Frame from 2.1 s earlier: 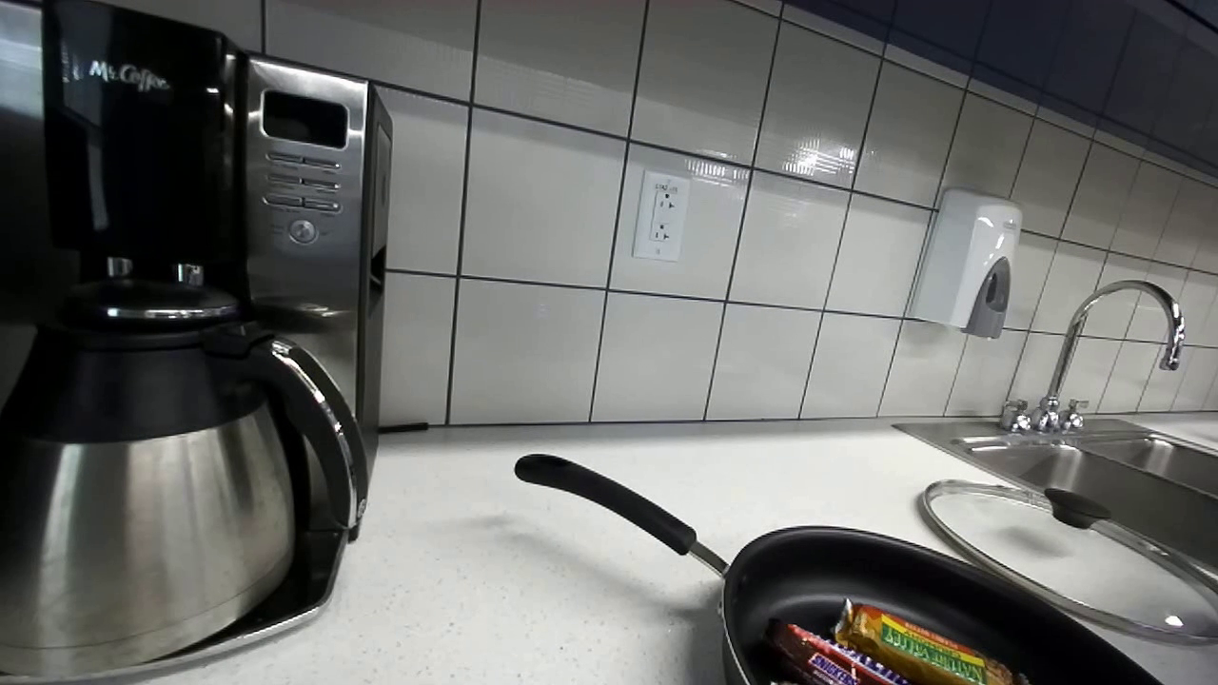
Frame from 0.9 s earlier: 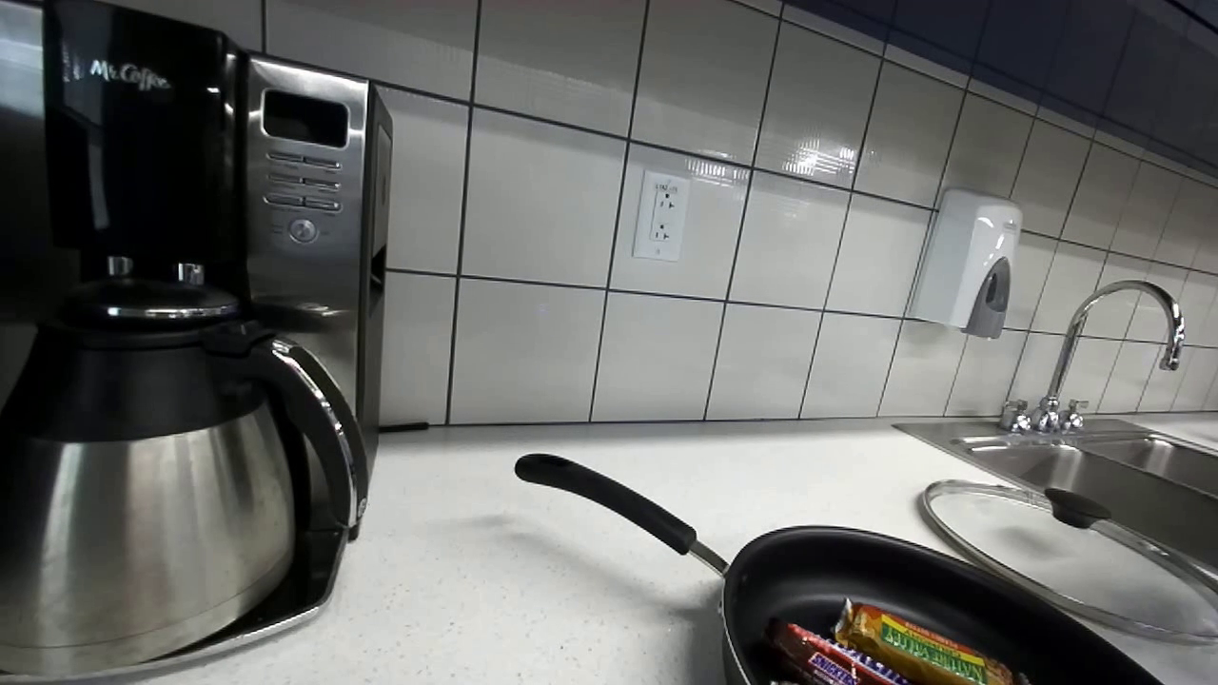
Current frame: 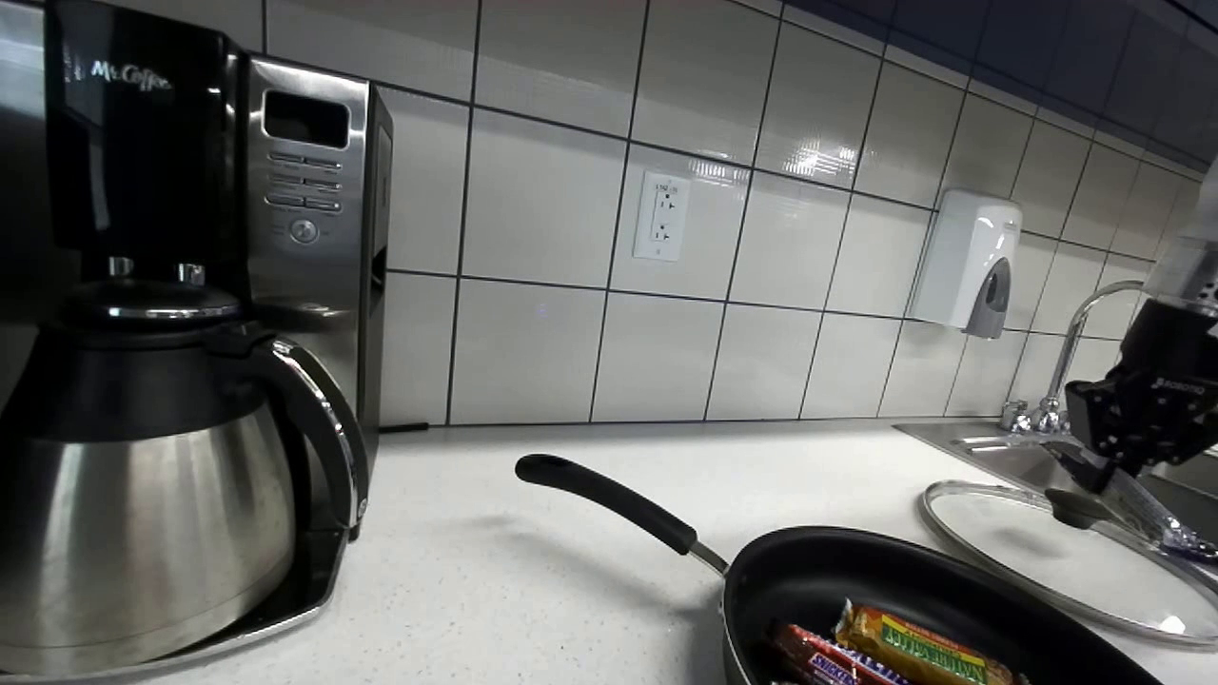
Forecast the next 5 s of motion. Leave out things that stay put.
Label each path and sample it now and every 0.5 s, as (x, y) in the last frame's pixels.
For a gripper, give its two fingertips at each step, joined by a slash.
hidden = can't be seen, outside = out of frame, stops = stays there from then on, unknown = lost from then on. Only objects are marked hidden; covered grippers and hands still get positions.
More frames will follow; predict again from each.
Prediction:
silver and blue snack bar: (1134, 502) (1066, 488) (1044, 533) (1035, 578) (1012, 601) (966, 622) (893, 663) stops
gripper: (1105, 491)/(1089, 488) (1033, 473)/(1022, 474) (1000, 530)/(997, 536) (992, 569)/(996, 580) (967, 587)/(972, 598) (941, 601)/(945, 613) (925, 571)/(939, 609) (944, 499)/(930, 531) (1028, 447)/(982, 461) (1089, 438)/(1027, 440) (1114, 455)/(1045, 449)

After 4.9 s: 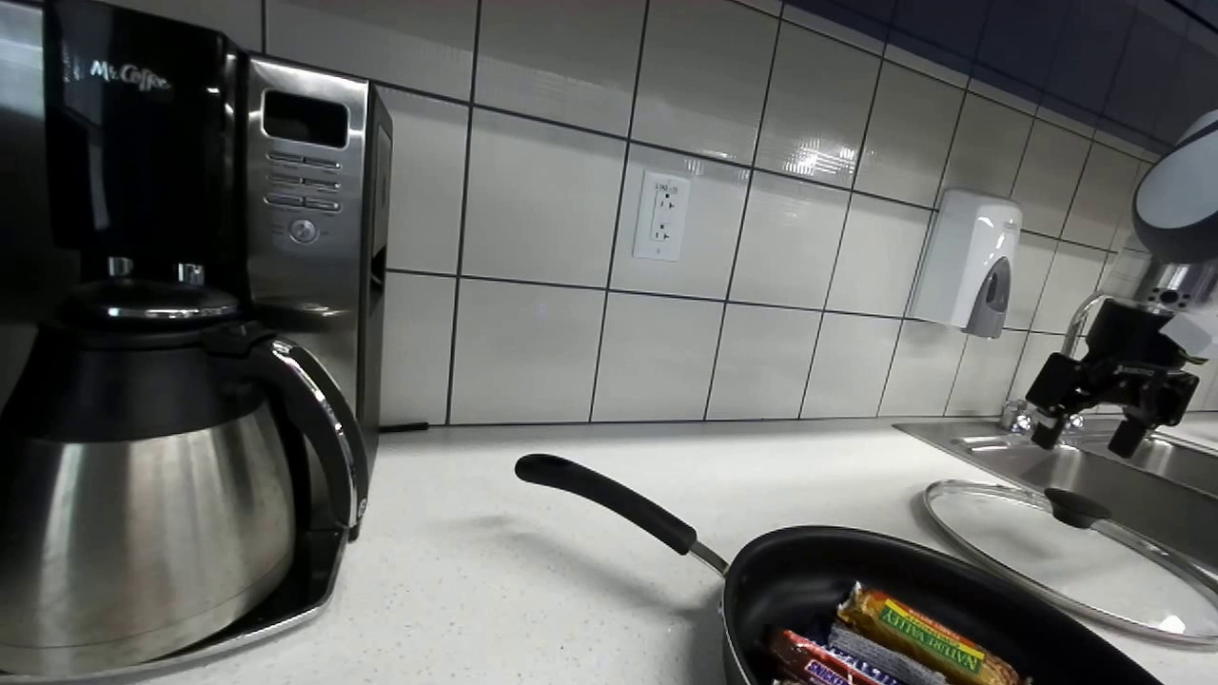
glass lid with black knob: (1075, 556) (1075, 556) (1075, 556) (1075, 556) (1075, 556) (1075, 556) (1075, 556) (1076, 556) (1077, 555) (1074, 552) (1065, 531)
gripper: (1115, 453)/(1046, 448) (1109, 474)/(1040, 467) (1111, 484)/(1041, 476) (1111, 484)/(1041, 477) (1113, 487)/(1043, 480) (1118, 496)/(1049, 491) (1119, 505)/(1050, 501) (1118, 511)/(1050, 507) (1100, 514)/(1055, 512) (1093, 508)/(1051, 508) (1085, 483)/(1050, 486)

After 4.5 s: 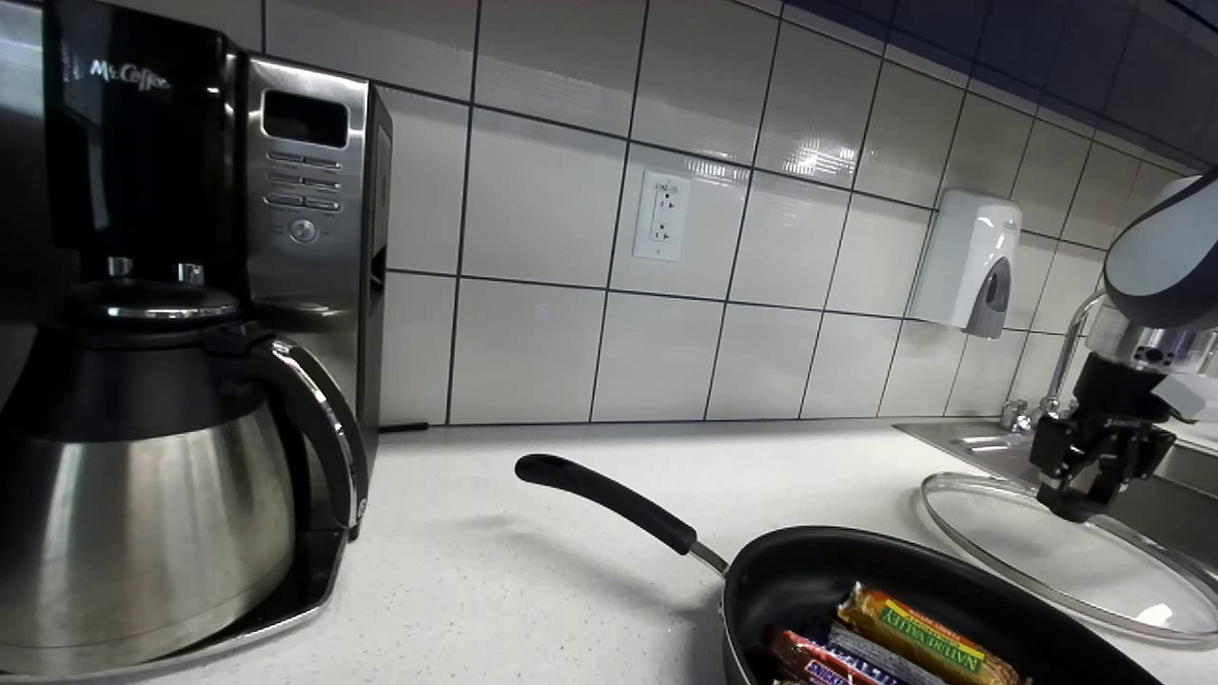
glass lid with black knob: (1073, 552) (1064, 529) (1052, 510) (1021, 515) (990, 519) (959, 521) (929, 519) (941, 541) (948, 564) (935, 586) (936, 608)
gripper: (1093, 506)/(1051, 507) (1084, 481)/(1049, 485) (1062, 458)/(1037, 466) (1028, 456)/(1015, 470) (983, 451)/(978, 472) (940, 449)/(939, 473) (913, 439)/(913, 465) (917, 451)/(921, 482) (924, 453)/(929, 484) (897, 477)/(904, 513) (905, 509)/(914, 551)

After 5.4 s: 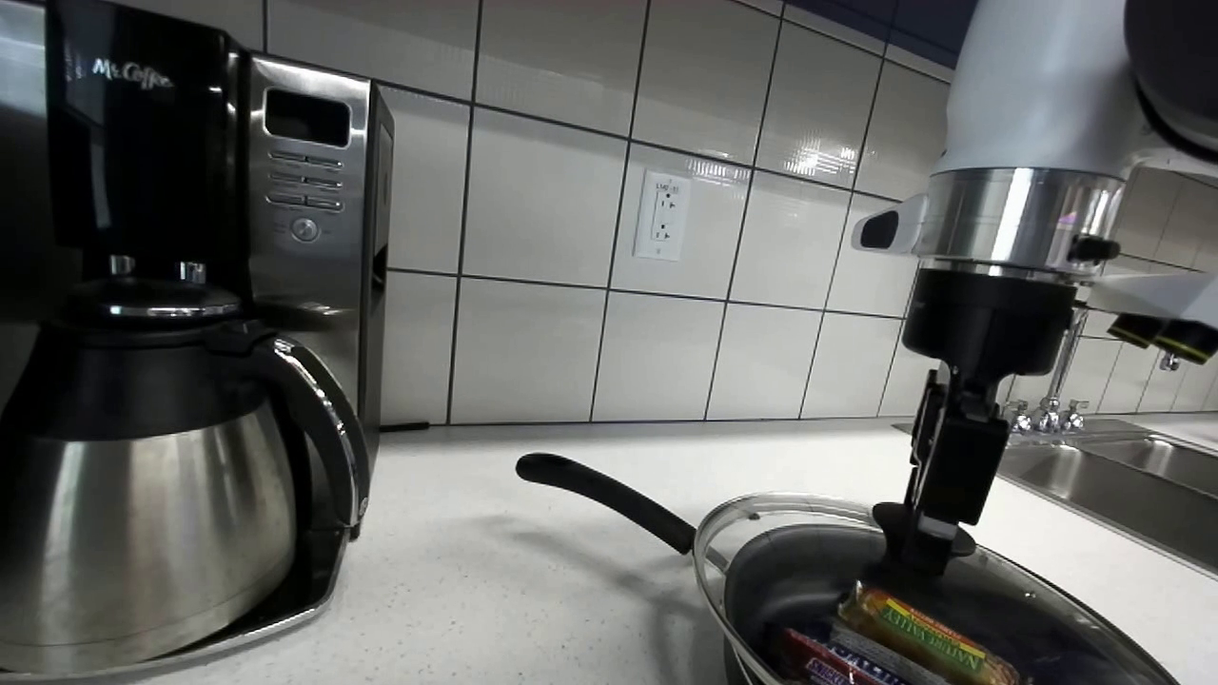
glass lid with black knob: (936, 626) (941, 628) (953, 632) (961, 645) (964, 647) (964, 641) (965, 641) (962, 642) stops
gripper: (911, 519)/(920, 561) (917, 521)/(926, 564) (945, 542)/(960, 590) (976, 573)/(998, 629) (970, 562)/(981, 614) (970, 558)/(977, 606) (969, 557)/(976, 606) (967, 559)/(974, 609) (963, 545)/(972, 603) (959, 483)/(964, 540) (990, 463)/(975, 500)

